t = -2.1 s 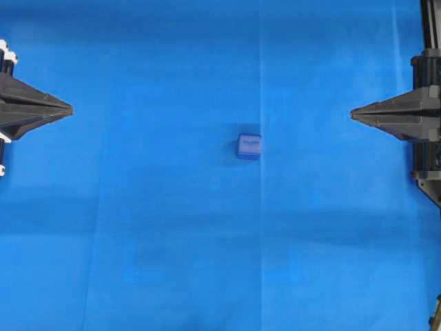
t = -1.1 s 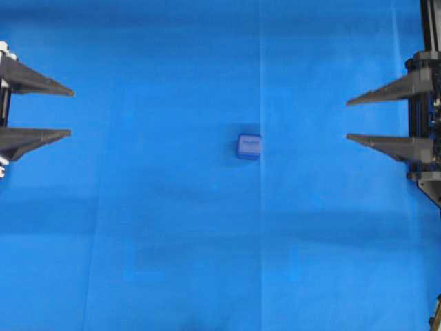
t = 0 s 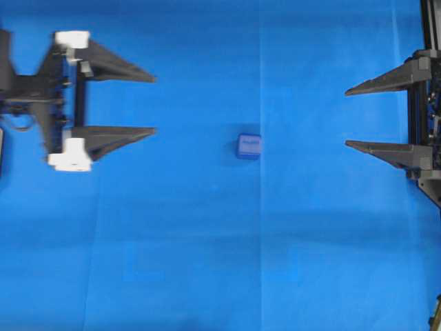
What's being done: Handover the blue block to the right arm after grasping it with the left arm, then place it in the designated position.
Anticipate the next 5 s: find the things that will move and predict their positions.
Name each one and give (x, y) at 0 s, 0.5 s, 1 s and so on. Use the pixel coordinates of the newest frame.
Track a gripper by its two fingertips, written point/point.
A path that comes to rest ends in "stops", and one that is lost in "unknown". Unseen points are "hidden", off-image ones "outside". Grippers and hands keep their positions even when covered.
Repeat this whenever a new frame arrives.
robot's left gripper: (150, 74)/(147, 137) (250, 73)/(251, 136) (273, 74)/(276, 136) (281, 93)/(283, 152) (279, 110)/(279, 168) (277, 110)/(278, 168) (277, 110)/(277, 168) (273, 112)/(274, 169) (262, 126)/(263, 175) (256, 135)/(258, 180) (252, 141)/(254, 183)
robot's right gripper: (354, 151)/(350, 87) (354, 151)/(350, 87) (354, 150)/(350, 86) (354, 150)/(350, 86) (354, 151)/(349, 87) (354, 150)/(349, 86) (354, 150)/(349, 86) (354, 150)/(349, 86) (349, 152)/(345, 88) (347, 152)/(343, 89) (346, 153)/(341, 90)

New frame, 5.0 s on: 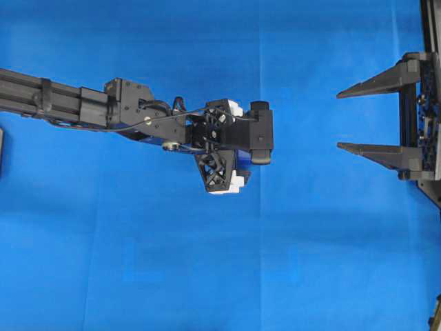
blue block: (249, 147) (249, 146) (249, 146) (250, 147) (257, 139) (262, 130) (261, 126) (261, 126) (261, 126) (259, 125) (235, 114)
robot's left gripper: (253, 141)/(254, 183) (252, 141)/(254, 182) (253, 142)/(253, 165) (254, 150)/(254, 174) (266, 135)/(264, 163) (271, 123)/(269, 154) (270, 118)/(268, 149) (270, 118)/(269, 150) (270, 118)/(269, 150) (269, 118)/(268, 149) (244, 106)/(243, 140)

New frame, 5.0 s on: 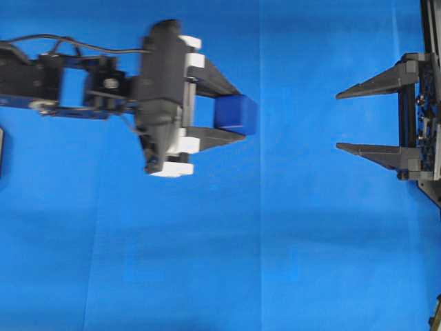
blue block: (236, 114) (214, 112) (193, 110) (193, 111) (192, 111) (192, 112) (192, 112) stops
robot's left gripper: (245, 106)/(244, 140) (204, 98)/(202, 133) (203, 98)/(202, 133) (203, 100)/(201, 135) (203, 100)/(201, 134) (202, 101)/(201, 135) (202, 102)/(200, 136) (202, 101)/(200, 136) (202, 101)/(200, 136) (202, 102)/(200, 136) (201, 105)/(198, 139)
robot's right gripper: (344, 153)/(340, 91) (344, 153)/(340, 90) (344, 153)/(340, 90) (344, 153)/(342, 85) (343, 153)/(347, 95) (343, 160)/(351, 122) (342, 160)/(350, 126) (342, 160)/(350, 126) (340, 160)/(347, 127) (310, 160)/(311, 126) (247, 151)/(235, 119)

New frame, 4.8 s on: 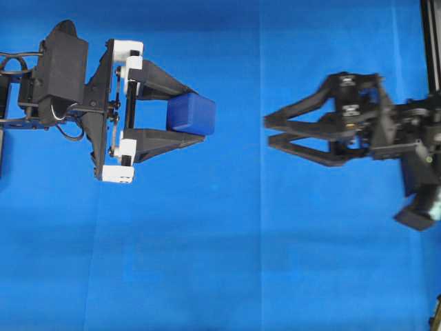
blue block: (191, 114) (190, 117) (189, 117) (189, 117) (189, 116) (194, 114) (223, 113) (252, 111) (267, 110) (271, 108) (276, 107)
robot's left gripper: (201, 103)/(199, 137) (201, 105)/(199, 140) (201, 105)/(199, 140) (200, 105)/(198, 140) (200, 106)/(198, 140) (201, 91)/(197, 156) stops
robot's right gripper: (274, 159)/(267, 128) (214, 144)/(196, 113) (195, 144)/(175, 115) (191, 136)/(179, 120) (192, 134)/(179, 117) (192, 133)/(180, 116) (201, 130)/(191, 113) (260, 128)/(256, 110) (262, 134)/(257, 109) (270, 142)/(266, 100) (275, 132)/(273, 92)

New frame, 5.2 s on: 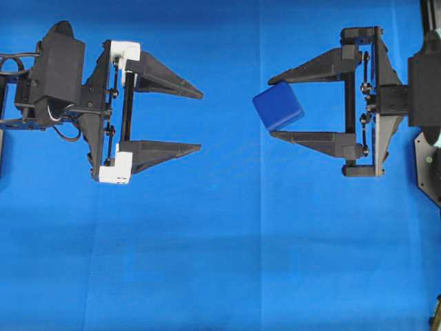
blue block: (278, 106) (278, 106) (278, 105) (286, 111) (293, 122) (293, 122) (285, 128) (266, 142) (251, 155) (243, 159) (240, 158)
robot's right gripper: (275, 132)/(274, 92) (275, 131)/(274, 91) (275, 130)/(274, 90) (280, 135)/(282, 98) (286, 143)/(290, 109) (286, 144)/(290, 109) (285, 145)/(289, 110) (262, 162)/(264, 131) (247, 175)/(247, 148) (237, 179)/(238, 155) (237, 177)/(238, 153)

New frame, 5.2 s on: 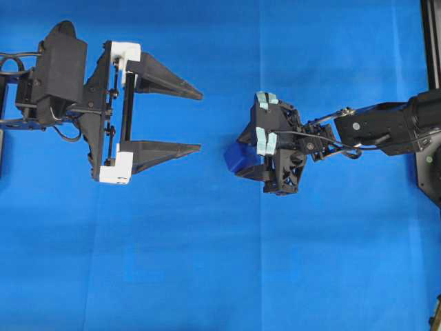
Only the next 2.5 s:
blue block: (240, 157) (243, 155) (254, 157) stops
robot's right gripper: (237, 177)/(238, 153) (236, 183)/(238, 143) (235, 173)/(239, 133) (251, 147)/(258, 99) (280, 133)/(287, 79) (294, 127)/(300, 71)

